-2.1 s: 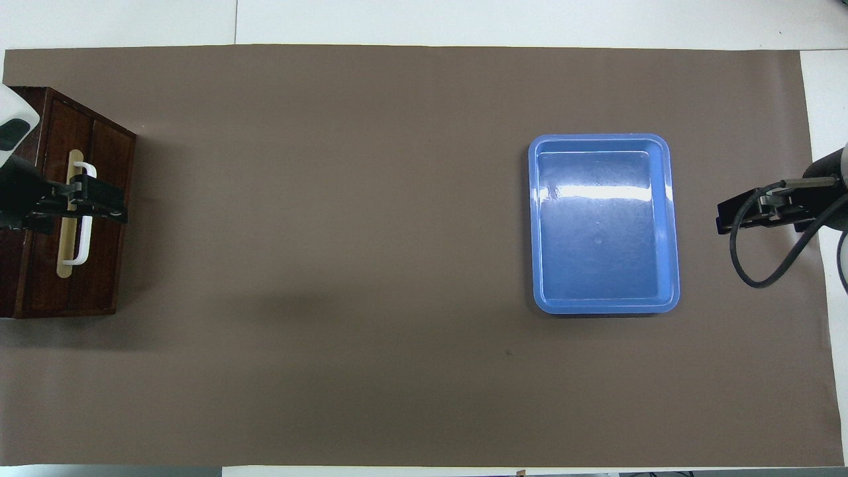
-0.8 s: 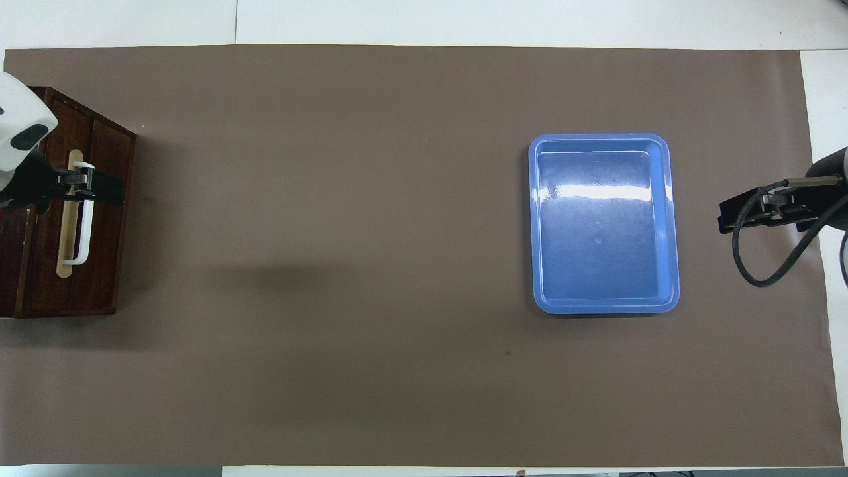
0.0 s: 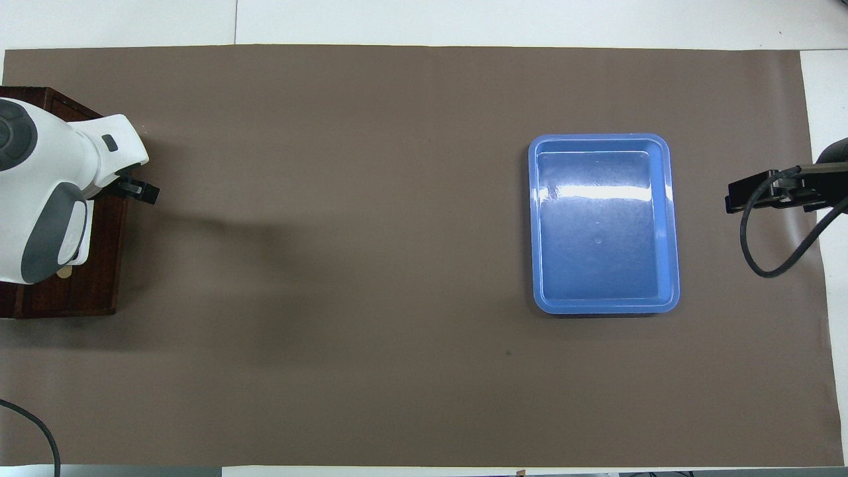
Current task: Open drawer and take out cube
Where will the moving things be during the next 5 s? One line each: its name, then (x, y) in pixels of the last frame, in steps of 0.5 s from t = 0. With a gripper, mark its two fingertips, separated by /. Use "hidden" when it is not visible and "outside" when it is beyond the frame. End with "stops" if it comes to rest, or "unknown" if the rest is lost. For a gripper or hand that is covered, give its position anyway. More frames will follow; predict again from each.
wooden drawer with white handle: (77, 209) (77, 209) (77, 209) (83, 209) (98, 208) (106, 208) stops
robot's left gripper: (138, 188)/(78, 169) (136, 196)/(77, 177) (133, 199)/(74, 182) (170, 194)/(112, 185) (254, 200)/(198, 196) (209, 181)/(145, 189) (75, 153)/(23, 195) (85, 162)/(74, 218) (87, 185)/(85, 240) (94, 188)/(96, 241) (101, 198)/(104, 231)
robot's right gripper: (806, 202)/(733, 203) (818, 199)/(744, 200) (821, 200)/(748, 200) (821, 204)/(748, 206) (824, 205)/(751, 207) (823, 205)/(751, 207) (819, 205)/(748, 207) (807, 208)/(738, 209) (748, 250)/(686, 232) (675, 288)/(622, 254) (642, 295)/(595, 255)

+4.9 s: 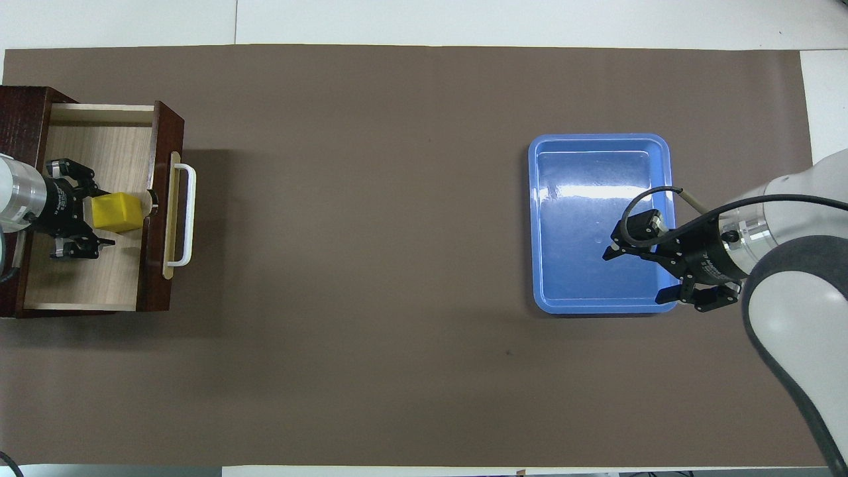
yellow cube: (117, 212) (108, 202) (143, 183) (329, 209) (396, 234) (417, 252) stops
robot's left gripper: (100, 193)/(103, 236) (85, 183)/(88, 217) (170, 169)/(179, 203) (319, 192)/(330, 227) (397, 234)/(405, 268) (400, 235)/(408, 270) (397, 236)/(406, 271) (397, 238)/(405, 272) (397, 238)/(405, 273) (397, 239)/(404, 273) (388, 228)/(400, 274)
robot's right gripper: (654, 294)/(606, 255) (605, 294)/(563, 249) (587, 294)/(548, 249) (566, 286)/(533, 237) (509, 286)/(484, 236) (480, 286)/(462, 233) (450, 289)/(433, 233) (431, 287)/(416, 230) (430, 286)/(415, 230) (422, 273)/(414, 239) (423, 264)/(415, 230)

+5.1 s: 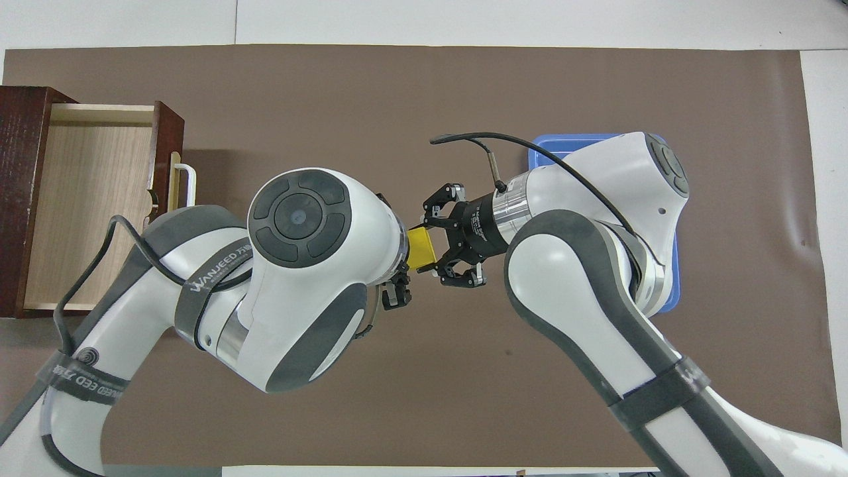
wooden drawer with white handle: (106, 208) (106, 208) (106, 208) (104, 208) (93, 207) (79, 207) stops
yellow cube: (415, 248) (506, 187) (554, 158) (566, 164) (568, 175) stops
robot's left gripper: (372, 214)/(387, 272) (244, 178)/(252, 234) (185, 175)/(188, 229) (163, 169)/(167, 223) (129, 166)/(131, 221) (52, 166)/(56, 222) (60, 150)/(55, 208) (126, 169)/(77, 221) (129, 231)/(53, 246) (92, 235)/(16, 242) (100, 241)/(25, 247)
robot's right gripper: (428, 256)/(421, 222) (500, 210)/(496, 176) (553, 175)/(552, 144) (564, 182)/(562, 154) (565, 192)/(563, 165) (565, 196)/(562, 168) (569, 203)/(565, 157) (599, 195)/(584, 145) (706, 194)/(652, 170) (793, 212)/(722, 217) (809, 237)/(739, 239)

